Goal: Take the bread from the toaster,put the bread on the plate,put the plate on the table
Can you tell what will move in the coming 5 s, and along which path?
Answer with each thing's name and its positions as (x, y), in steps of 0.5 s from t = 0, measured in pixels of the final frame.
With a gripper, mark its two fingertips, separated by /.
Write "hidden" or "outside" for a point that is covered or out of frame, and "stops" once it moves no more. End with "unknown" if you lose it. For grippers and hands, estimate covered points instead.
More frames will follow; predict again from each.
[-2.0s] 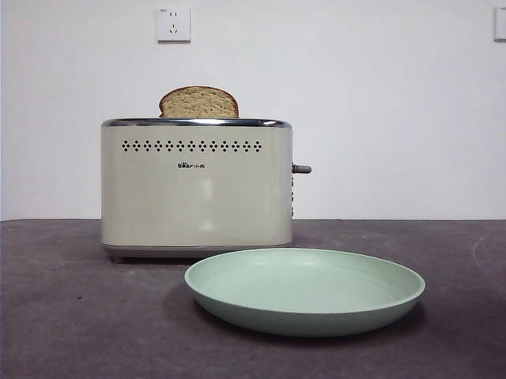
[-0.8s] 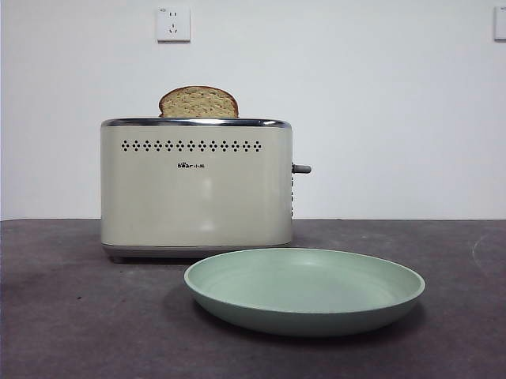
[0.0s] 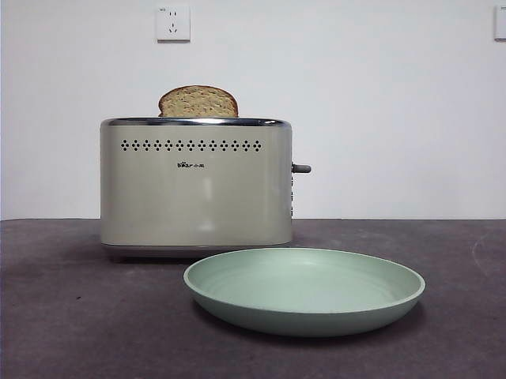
slice of bread: (198, 130) (198, 130) (198, 130) (198, 130) (198, 130) (198, 130) (190, 117) (188, 13) hidden hidden hidden
left gripper: outside outside outside (198, 51)/(183, 56) (202, 76)/(187, 80) (208, 106)/(199, 105) (197, 94)/(192, 91) outside outside outside outside
right gripper: outside outside outside outside outside outside outside (435, 9)/(456, 34) (422, 98)/(446, 117) (400, 187)/(427, 202) (380, 243)/(408, 256)

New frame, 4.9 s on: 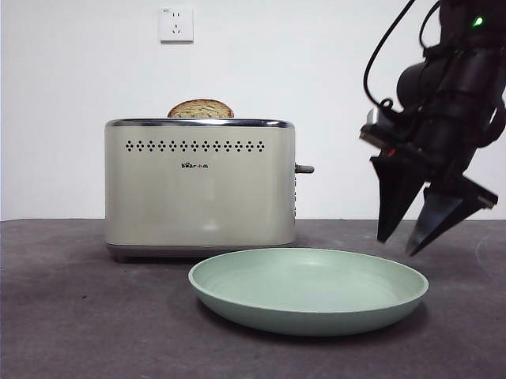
slice of bread: hidden hidden hidden hidden hidden (223, 1) (306, 26) (328, 51) (346, 103) (352, 196) (353, 270)
light green plate: (304, 291) (304, 291) (304, 291) (301, 291) (301, 223) (328, 123) (330, 76) (322, 76) (335, 115) (344, 203) (346, 274)
left gripper: outside outside outside outside outside outside outside (276, 21)/(264, 31) (238, 24)/(234, 24) outside outside
right gripper: (381, 242)/(410, 254) (371, 257)/(401, 268) (367, 272)/(401, 275) (374, 279)/(384, 277) (375, 205)/(384, 204) (404, 111)/(413, 109) (412, 63)/(421, 63) (405, 53)/(415, 54) (412, 88)/(421, 87) (416, 177)/(424, 175) (414, 254)/(422, 253)

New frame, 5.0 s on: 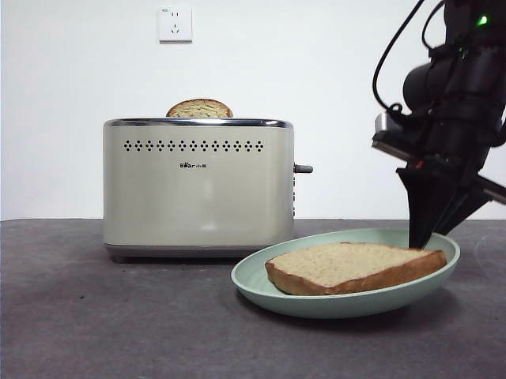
light green plate: (346, 273) (348, 285) stops
right gripper: (414, 253)/(421, 252) (413, 262)/(445, 267) (394, 83)/(423, 98) outside outside outside outside outside outside outside outside

